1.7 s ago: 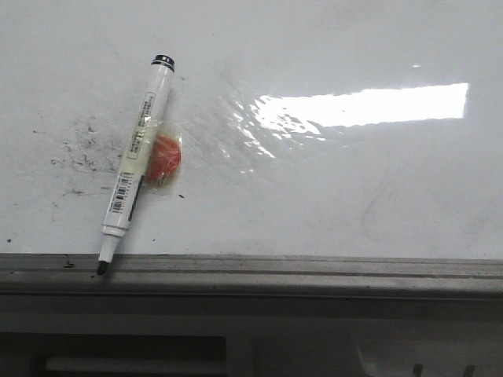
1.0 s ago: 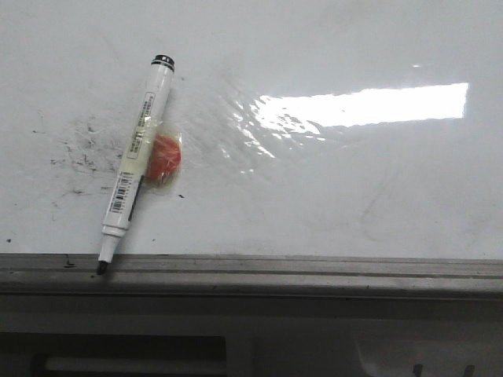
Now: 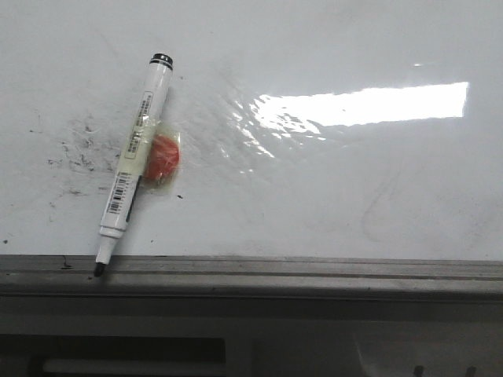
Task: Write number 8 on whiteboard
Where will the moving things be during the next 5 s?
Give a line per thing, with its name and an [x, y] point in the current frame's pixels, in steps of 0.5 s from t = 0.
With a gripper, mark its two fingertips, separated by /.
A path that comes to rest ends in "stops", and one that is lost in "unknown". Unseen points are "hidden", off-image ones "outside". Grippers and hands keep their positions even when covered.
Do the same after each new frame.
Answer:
white marker with taped red magnet: [140, 157] [140, 157] [140, 157] [142, 156] [151, 148] [180, 113] [199, 90] [201, 87] [202, 86] hidden hidden
left black gripper: outside outside [80, 130]/[30, 148] [119, 156]/[69, 132] [162, 190]/[117, 112] [181, 187]/[152, 123] [193, 184]/[174, 128] [197, 182]/[176, 125] [206, 160]/[182, 103] [240, 79]/[200, 20] outside
right black gripper: outside outside outside outside outside outside outside [146, 26]/[188, 3] [179, 20]/[185, 2] outside outside

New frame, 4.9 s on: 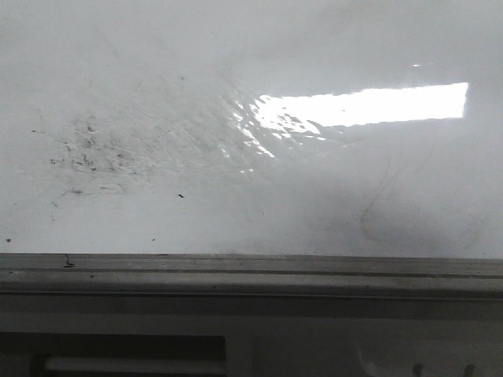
white marker with taped red magnet: hidden hidden hidden hidden [420, 39] [453, 82] [417, 22] [395, 2] [396, 1] [467, 2] [464, 6]
right black gripper: outside outside outside outside [422, 12]/[427, 6] [458, 45]/[464, 28] [417, 0]/[424, 0] outside outside outside outside

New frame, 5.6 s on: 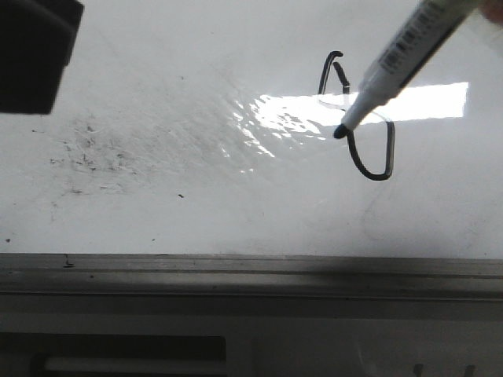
white marker with taped red magnet: [448, 14] [360, 50] [284, 39] [274, 104] [272, 154] [276, 152] [250, 92] [216, 107] [199, 87] stops
left black gripper: [61, 77]/[76, 33] [164, 113]/[156, 60] [241, 166]/[209, 102] [255, 210]/[228, 150] [260, 239]/[240, 185] [260, 236]/[240, 187] [259, 140]/[233, 111] [227, 140]/[223, 72] [210, 120]/[215, 49] [212, 109]/[213, 38] [219, 92]/[210, 19]
right black gripper: outside [362, 0]/[365, 0] outside outside [260, 92]/[262, 62] [277, 14]/[295, 6] outside outside outside outside outside

